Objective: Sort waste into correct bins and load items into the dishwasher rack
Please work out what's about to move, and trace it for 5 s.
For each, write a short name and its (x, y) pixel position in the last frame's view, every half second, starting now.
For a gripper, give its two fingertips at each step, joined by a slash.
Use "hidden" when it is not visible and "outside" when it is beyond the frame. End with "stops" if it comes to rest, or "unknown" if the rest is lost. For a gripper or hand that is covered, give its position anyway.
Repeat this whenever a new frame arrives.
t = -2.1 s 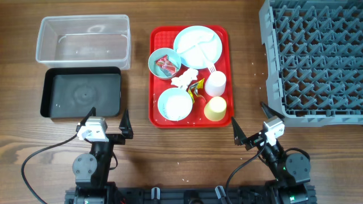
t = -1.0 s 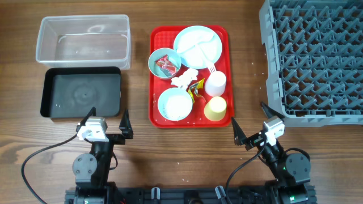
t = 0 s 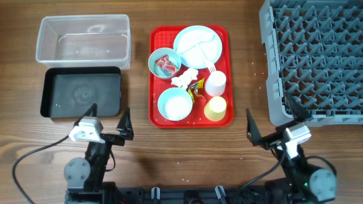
red wrapper: (166, 65) (166, 65) (166, 65) hidden hidden (163, 31) hidden hidden (98, 48) stops
robot's left gripper: (96, 104)/(127, 107) (102, 66)/(133, 69) (150, 50)/(175, 55) (157, 64)/(177, 67) (168, 65)/(174, 67) (170, 62)/(170, 62) (112, 28)/(113, 28) (111, 36)/(138, 38) (183, 70)/(203, 86) (181, 77)/(199, 93) (190, 84)/(190, 84)
robot's right gripper: (247, 107)/(284, 91) (240, 64)/(275, 46) (225, 75)/(252, 61) (225, 75)/(249, 64) (226, 76)/(249, 64) (225, 76)/(246, 65) stops

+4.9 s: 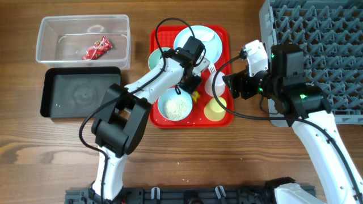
yellow wrapper: (194, 92) (190, 75) (159, 62) (110, 54) hidden (107, 53) stops
blue bowl: (175, 104) (175, 104) (175, 104) (175, 104) (175, 104) (175, 104) (170, 103) (146, 96) (121, 89) (97, 83) (86, 77)
white rice: (176, 107) (176, 107) (176, 107) (176, 107) (176, 107) (176, 107) (171, 106) (146, 98) (121, 91) (96, 87) (84, 84)
robot's left gripper: (189, 84)/(191, 85) (186, 77)/(186, 77) (125, 25)/(125, 25) (86, 27)/(114, 26) (127, 66)/(153, 65) (181, 96)/(200, 106) (187, 106)/(196, 112) (189, 107)/(189, 107) (163, 88)/(163, 88) (109, 75)/(109, 75) (89, 68)/(89, 68)

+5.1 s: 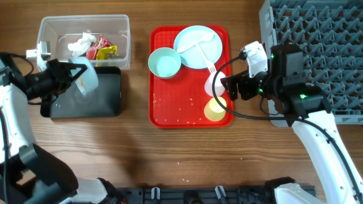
blue bowl: (84, 75) (91, 75) (79, 71) (77, 67) (78, 68) (86, 71) (119, 74) (154, 84) (173, 94) stops
white rice: (82, 84) (91, 95) (85, 95) stops
robot's left gripper: (86, 67)/(86, 67) (90, 68)/(90, 68) (74, 63)/(74, 63) (72, 61)/(72, 61) (72, 61)/(72, 61) (76, 64)/(76, 64) (103, 61)/(103, 61) (178, 92)/(178, 92) (171, 90)/(191, 101) (128, 67)/(158, 64) (119, 72)/(147, 67)
robot's right gripper: (222, 81)/(247, 69) (222, 81)/(247, 70) (222, 81)/(247, 70) (222, 81)/(247, 70) (222, 81)/(247, 70) (222, 81)/(247, 70) (222, 80)/(247, 70) (222, 80)/(247, 70) (222, 81)/(247, 70) (199, 82)/(220, 69) (208, 102)/(229, 99)

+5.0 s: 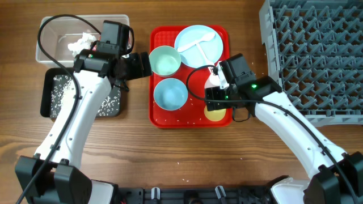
yellow cup: (216, 109) (216, 109) (216, 109) (216, 109) (217, 109) (220, 108) (284, 95) (336, 90) (345, 99) (343, 102) (351, 101)
robot's left gripper: (119, 72)/(147, 66) (110, 73)/(138, 65) (102, 75)/(130, 65) stops
robot's right gripper: (206, 101)/(227, 97) (211, 95)/(238, 93) (202, 97)/(229, 94) (206, 108)/(227, 107) (210, 108)/(227, 107) (212, 108)/(230, 106) (266, 80)/(287, 86) (356, 78)/outside (341, 90)/(355, 106) (342, 92)/(355, 108) (354, 87)/outside

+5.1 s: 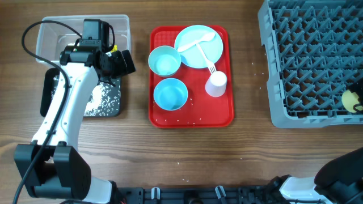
yellow cup: (353, 101) (351, 101) (346, 101) (341, 106) stops
pale pink cup: (216, 84) (216, 84) (216, 84) (216, 84) (216, 84) (216, 84) (217, 84) (238, 87) (290, 91) (342, 96) hidden
robot's right gripper: (357, 88)/outside (357, 89)/outside (349, 84)/outside (344, 80)/outside (230, 47)/(260, 47) (207, 78)/(232, 76) (208, 84)/(230, 83) (212, 88)/(229, 87) (255, 66)/(276, 68) outside outside

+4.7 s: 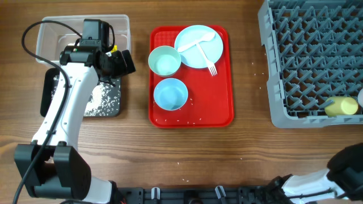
blue bowl: (171, 94) (171, 94) (171, 94) (171, 94) (171, 94) (171, 94) (171, 93) (188, 83) hidden (306, 7) (301, 10)
pale pink cup: (362, 97) hidden hidden hidden hidden (362, 106) stops
robot's right gripper: outside outside outside outside (286, 40)/(314, 54) (180, 75)/(200, 73) (186, 87)/(186, 87) (213, 71)/(213, 70) outside outside (311, 1)/(313, 1)

